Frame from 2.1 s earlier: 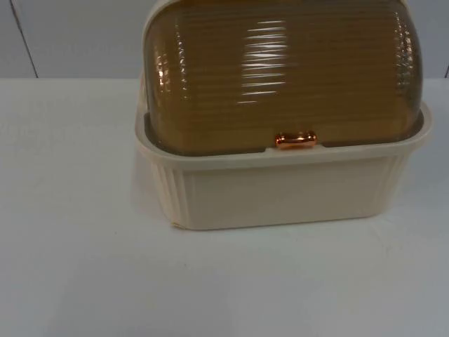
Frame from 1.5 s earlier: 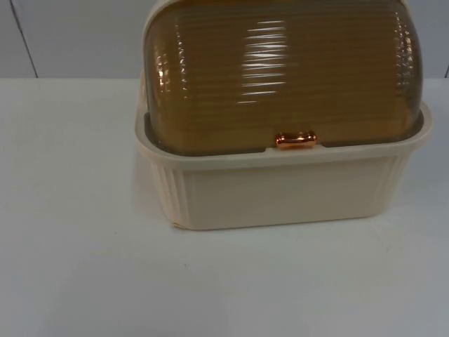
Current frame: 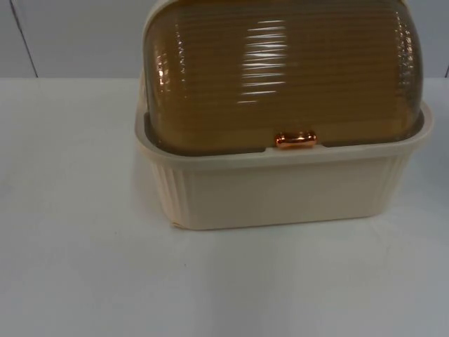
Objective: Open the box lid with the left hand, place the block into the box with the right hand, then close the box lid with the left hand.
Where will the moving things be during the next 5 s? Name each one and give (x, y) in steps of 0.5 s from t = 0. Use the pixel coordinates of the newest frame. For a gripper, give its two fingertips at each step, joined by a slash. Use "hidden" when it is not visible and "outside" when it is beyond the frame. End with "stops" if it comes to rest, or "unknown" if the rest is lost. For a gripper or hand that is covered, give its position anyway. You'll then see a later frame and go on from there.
amber translucent box lid: (283, 74) (283, 74) (283, 74) (283, 74) (283, 74) (283, 74) (283, 74) (283, 74) (283, 70) (283, 60) (281, 32)
robot's left gripper: outside (155, 58)/(185, 146) (256, 82)/(253, 171) (280, 117)/(284, 164) (312, 168)/(312, 169) (322, 150)/(322, 151) (303, 140)/(303, 140) (313, 143)/(313, 143) (305, 157)/(305, 157) (287, 137)/(287, 137) (271, 66)/(271, 66)

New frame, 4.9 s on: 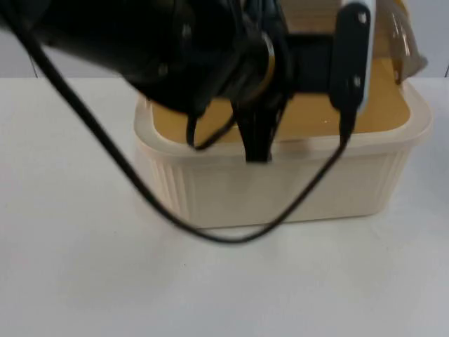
robot's left gripper: (282, 86)/(282, 86) (243, 22)/(243, 22) outside outside outside outside outside outside outside outside outside

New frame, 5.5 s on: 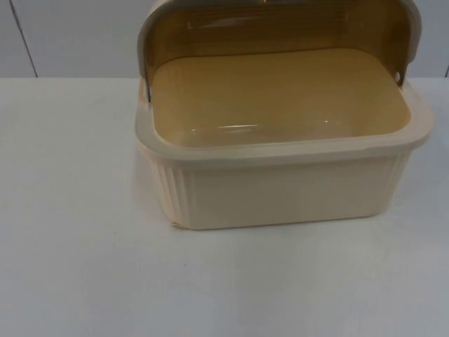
red block: hidden hidden hidden hidden hidden hidden hidden (347, 74) (330, 84) (317, 143) hidden
robot's right gripper: outside outside outside outside outside outside outside (360, 73)/(395, 61) (323, 98)/(354, 86) (310, 101)/(367, 80) (378, 69)/(448, 45)

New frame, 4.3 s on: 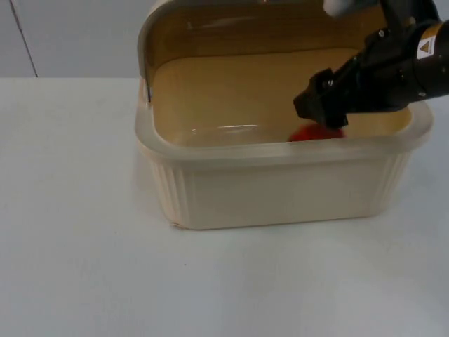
robot's right gripper: (313, 100)/(359, 83) (337, 84)/(400, 61) outside outside outside outside outside outside outside outside outside

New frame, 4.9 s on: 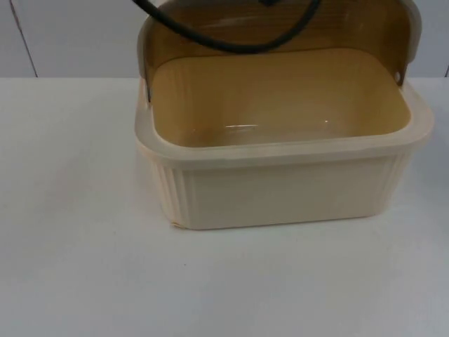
amber translucent box lid: (279, 28) (279, 28) (279, 28) (280, 25) (282, 30) (283, 59) (283, 74) stops
robot's left gripper: outside outside outside (292, 4)/(292, 4) (315, 45)/(315, 45) (318, 106)/(318, 106) (317, 100)/(317, 100) outside outside outside outside

